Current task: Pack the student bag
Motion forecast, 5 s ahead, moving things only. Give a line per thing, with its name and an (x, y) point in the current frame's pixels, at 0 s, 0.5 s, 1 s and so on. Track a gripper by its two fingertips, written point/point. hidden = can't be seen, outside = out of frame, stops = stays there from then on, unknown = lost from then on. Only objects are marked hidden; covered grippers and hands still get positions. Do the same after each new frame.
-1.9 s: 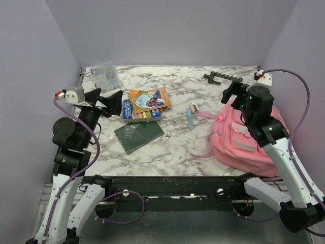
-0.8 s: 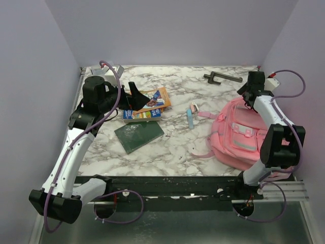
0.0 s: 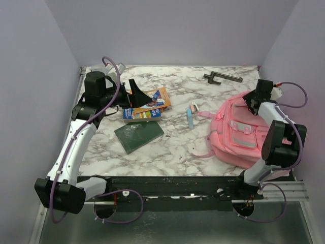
pink backpack: (246, 133) (245, 130) (240, 121) (233, 121) (240, 124) (233, 124) (223, 124) (222, 124) (223, 124) stops
light blue highlighter: (190, 118) (190, 118) (190, 118) (190, 118) (190, 118) (183, 120) (172, 126) (168, 129) (168, 129) hidden hidden
small pink and white stapler: (194, 107) (194, 107) (194, 107) hidden (194, 107) (181, 107) hidden hidden hidden (167, 111) (167, 111)
robot's left gripper: (140, 99)/(152, 99) (141, 100)/(152, 99) (144, 100)/(154, 98) (148, 103)/(159, 101) (153, 106)/(163, 105) (152, 106)/(163, 104) (156, 108)/(167, 108) (175, 129)/(188, 133) (187, 124)/(200, 127) (190, 128)/(201, 131) (196, 127)/(203, 129)
robot's right gripper: (246, 99)/(251, 107) (245, 103)/(245, 103) (242, 93)/(242, 93) (228, 95)/(228, 95) (243, 93)/(243, 93) (216, 100)/(216, 100) (199, 113)/(199, 113) (208, 116)/(216, 118) (213, 123)/(218, 131) (212, 127)/(212, 127) (216, 128)/(216, 128)

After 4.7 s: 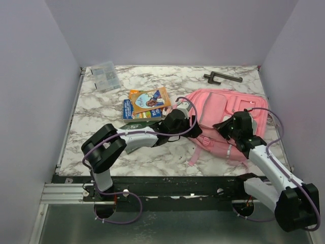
pink backpack: (224, 124) (225, 124) (225, 124) (223, 119) (220, 111) (218, 111) (218, 111) (218, 111) (223, 111) stops
dark metal crank tool: (222, 78) (222, 78) (222, 78) (222, 78) (222, 78) (218, 79) (218, 79) (218, 79) (218, 79) (217, 79) (215, 79)
robot's left gripper: (192, 129)/(202, 131) (199, 131)/(205, 133) (198, 129)/(204, 130) (199, 129)/(199, 129) (202, 131)/(202, 131) (213, 138)/(213, 138) (213, 139)/(213, 139) (212, 140)/(212, 140) (201, 131)/(201, 131) (189, 120)/(189, 120) (191, 122)/(191, 122)
robot's right gripper: (215, 126)/(215, 126) (216, 128)/(216, 128) (217, 128)/(217, 128) (220, 126)/(220, 126) (224, 116)/(224, 116) (221, 113)/(229, 117) (215, 127)/(220, 132) (217, 128)/(218, 130) (225, 129)/(225, 129) (227, 124)/(228, 124) (211, 114)/(220, 115)

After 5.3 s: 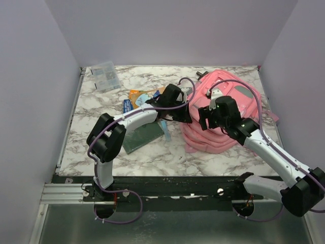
robot's left gripper: (192, 122)/(192, 122) (192, 122)/(192, 122) (188, 115)/(188, 115) (191, 104)/(191, 104) (178, 104)/(188, 103) (164, 127)/(176, 127) (157, 140)/(168, 137) (161, 138)/(171, 132) (166, 138)/(175, 132) (165, 137)/(173, 133) (167, 138)/(170, 137)
robot's right gripper: (200, 121)/(213, 116) (198, 125)/(206, 120) (205, 122)/(205, 122) (206, 119)/(206, 119) (206, 121)/(212, 118) (207, 123)/(217, 118) (212, 125)/(221, 119) (216, 120)/(216, 120) (215, 117)/(215, 117) stops

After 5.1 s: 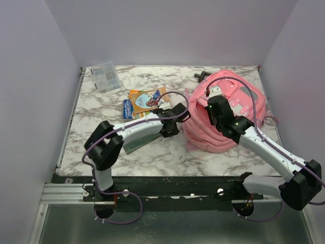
pink backpack: (224, 110) (222, 113) (223, 114) (224, 115) (225, 116) stops
robot's left gripper: (169, 135)/(172, 134) (198, 125)/(200, 124) (206, 124)/(209, 122) (188, 126)/(202, 122) (163, 115)/(179, 115) (162, 110)/(176, 111) (163, 112)/(177, 111) (166, 114)/(173, 114) (166, 114)/(172, 113) (166, 116)/(170, 116) (175, 121)/(179, 121)

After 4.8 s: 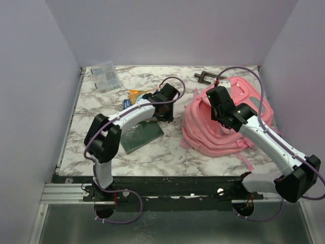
pink backpack: (226, 116) (226, 117) (226, 117) (226, 118) (227, 121) (229, 123) (229, 123) (229, 124) (228, 126) stops
robot's left gripper: (167, 121)/(171, 121) (197, 126)/(200, 125) (207, 124)/(212, 122) (195, 122)/(206, 119) (188, 103)/(198, 101) (186, 102)/(196, 106) (189, 100)/(192, 112) (200, 100)/(197, 113) (196, 115)/(196, 118) (192, 119)/(192, 119) (193, 117)/(193, 117)
robot's right gripper: (218, 112)/(218, 112) (216, 112)/(216, 112) (215, 112)/(215, 112) (214, 113)/(214, 113) (210, 130)/(210, 130) (212, 130)/(212, 130) (213, 129)/(213, 129) (214, 129)/(214, 129) (215, 126)/(215, 126) (207, 133)/(210, 133) (210, 128)/(222, 130)

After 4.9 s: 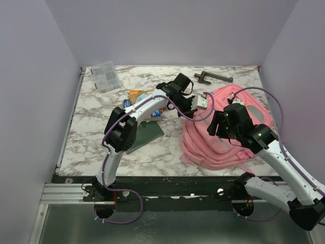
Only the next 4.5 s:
pink backpack: (227, 127) (226, 127) (226, 128) (225, 128) (225, 128) (222, 126) (220, 124) stops
robot's left gripper: (193, 117)/(193, 117) (193, 117)/(193, 117) (193, 117)/(193, 117) (194, 116)/(194, 116) (194, 118)/(194, 118) (192, 121)/(192, 121) (193, 131)/(193, 131) stops
robot's right gripper: (208, 129)/(220, 131) (220, 108)/(236, 115) (215, 97)/(224, 109) (204, 108)/(212, 117) (205, 115)/(205, 115) (211, 108)/(211, 108) (206, 99)/(206, 102) (198, 100)/(208, 104) (195, 109)/(203, 111) (193, 110)/(199, 112)

